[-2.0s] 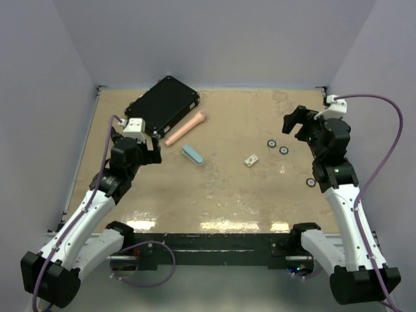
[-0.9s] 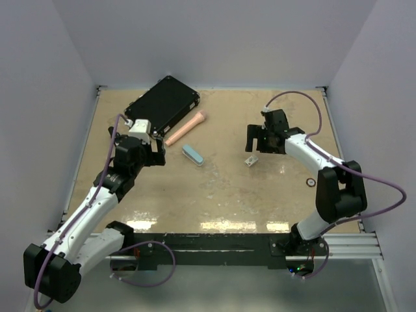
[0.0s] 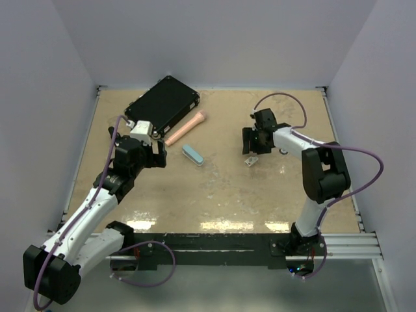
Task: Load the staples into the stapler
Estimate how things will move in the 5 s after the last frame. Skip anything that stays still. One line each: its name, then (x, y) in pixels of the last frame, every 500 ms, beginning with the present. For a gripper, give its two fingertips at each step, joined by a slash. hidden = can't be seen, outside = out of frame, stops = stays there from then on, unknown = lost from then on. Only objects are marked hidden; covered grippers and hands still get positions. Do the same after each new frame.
white staple box sleeve: (251, 160) (238, 174) (228, 184) (228, 185) hidden hidden (225, 179) (225, 179) hidden hidden hidden
robot's left gripper: (143, 149)/(166, 152) (146, 149)/(168, 153) (165, 155)/(184, 162) (201, 173)/(216, 185) (219, 177)/(233, 190) (219, 177)/(228, 188) (205, 171)/(216, 182) (181, 167)/(197, 172) (179, 168)/(194, 169) (187, 177)/(200, 177) (194, 179)/(204, 178)
robot's right gripper: (244, 153)/(257, 153) (231, 173)/(241, 171) (223, 168)/(241, 166) (253, 152)/(275, 158) (256, 155)/(277, 160) (249, 161)/(268, 163) (235, 172)/(253, 169) (226, 171)/(239, 160) (226, 186)/(234, 173) (226, 186)/(231, 176) (223, 185)/(226, 179)

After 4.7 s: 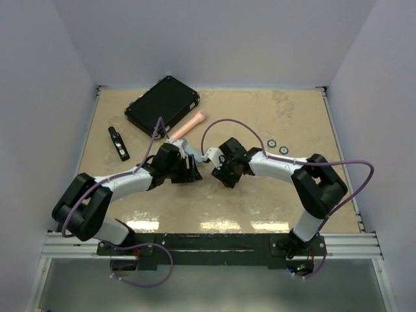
robot's left gripper: (189, 179)/(201, 178) (198, 179)/(206, 178) (206, 178)/(210, 177) (209, 179)/(212, 178) (211, 180)/(213, 180) (209, 180)/(209, 180) (202, 178)/(202, 178) (200, 181)/(200, 181) (197, 183)/(197, 183) stops
robot's right gripper: (225, 185)/(229, 177) (222, 186)/(225, 180) (220, 188)/(222, 182) (220, 188)/(222, 182) (220, 188)/(222, 182) (218, 188)/(220, 182) (214, 187)/(216, 181) (217, 192)/(222, 179) (209, 177)/(223, 166) (211, 182)/(221, 183) (210, 182)/(215, 184)

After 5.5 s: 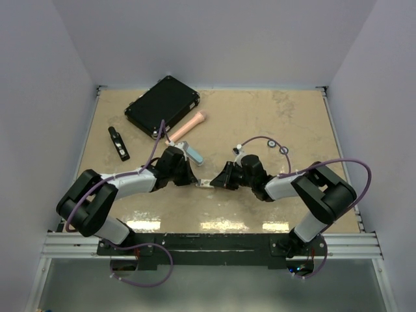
white staple box sleeve: (207, 183) (213, 182) (220, 180) (229, 177) (237, 174) stops
grey tray of staples: (203, 183) (205, 182) (205, 182) (209, 183) (214, 185) stops
robot's left gripper: (197, 181)/(197, 181) (199, 180)/(199, 180) (199, 180)/(199, 180) (201, 181)/(201, 181) (208, 182)/(209, 182) (198, 179)/(210, 179) (182, 158)/(201, 154) (178, 153)/(196, 149) (174, 154)/(186, 153) (173, 158)/(186, 156) (178, 155)/(186, 153)
robot's right gripper: (210, 183)/(211, 183) (216, 181)/(216, 181) (225, 181)/(225, 181) (231, 178)/(231, 178) (241, 174)/(245, 175) (242, 162)/(257, 163) (240, 159)/(258, 157) (237, 161)/(256, 158) (237, 161)/(255, 158) (237, 164)/(254, 160) (229, 169)/(246, 163)

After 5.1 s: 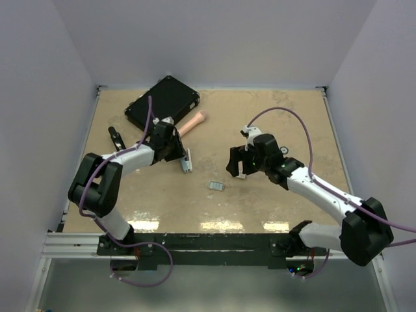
light blue stapler: (187, 161) (185, 161) (183, 161) (184, 161) (188, 158) (194, 155) (199, 154) (201, 158) (199, 156) (198, 157) (197, 158)
robot's left gripper: (179, 156)/(186, 154) (181, 156)/(182, 156) (179, 156)/(180, 156) (180, 154)/(181, 154) (180, 154)/(181, 154) (167, 138)/(182, 141) (183, 138)/(191, 157) (194, 143)/(195, 160) (195, 143)/(196, 158) (196, 147)/(196, 153) (195, 147)/(196, 154)
robot's right gripper: (227, 168)/(243, 163) (213, 166)/(228, 161) (193, 158)/(206, 157) (183, 153)/(194, 155) (186, 153)/(189, 153) (192, 147)/(195, 145) (202, 151)/(204, 146) (203, 156)/(204, 149) (202, 153)/(203, 147) (201, 155)/(202, 145) (198, 152)/(199, 144)

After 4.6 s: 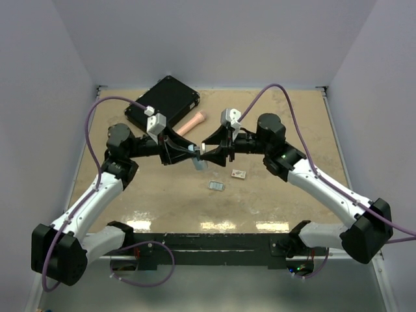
light blue stapler: (198, 157) (196, 159) (203, 145) (208, 141) (213, 137) (217, 134) (217, 136) (217, 138) (211, 143) (198, 150) (198, 164)
robot's left gripper: (196, 147)/(196, 153) (195, 148)/(196, 154) (183, 137)/(185, 143) (180, 140)/(181, 143) (180, 136)/(182, 139) (170, 113)/(181, 123) (214, 121)/(220, 139) (227, 133)/(228, 141) (223, 139)/(224, 143) (201, 150)/(203, 153) (199, 163)/(200, 167)
robot's right gripper: (200, 156)/(202, 143) (199, 150)/(199, 147) (226, 138)/(227, 133) (234, 129)/(235, 125) (236, 126)/(236, 122) (239, 121)/(240, 115) (236, 124)/(238, 118) (235, 125)/(236, 120) (233, 131)/(237, 117) (244, 130)/(261, 120) (253, 136)/(274, 130)

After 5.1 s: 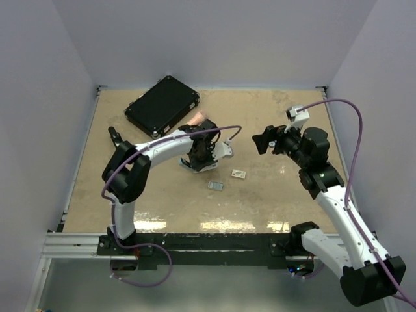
black stapler: (119, 144) (119, 144) (119, 144) (119, 144) (119, 144) (119, 144) (119, 144) (120, 142) (120, 125) (147, 109) (184, 118)
robot's left gripper: (198, 166)/(199, 169) (200, 169)/(200, 172) (200, 165)/(202, 177) (192, 129)/(204, 148) (105, 117)/(129, 110) (97, 134)/(116, 125) (105, 135)/(117, 129) (110, 135)/(116, 132) (105, 116)/(111, 114) (138, 94)/(145, 94) (181, 108)/(185, 113)
robot's right gripper: (254, 136)/(275, 130) (255, 138)/(277, 133) (255, 138)/(277, 133) (257, 137)/(279, 132) (263, 136)/(285, 131) (263, 141)/(285, 136) (262, 141)/(285, 136) (263, 141)/(286, 136) (255, 142)/(277, 136) (235, 142)/(251, 130) (211, 144)/(218, 124)

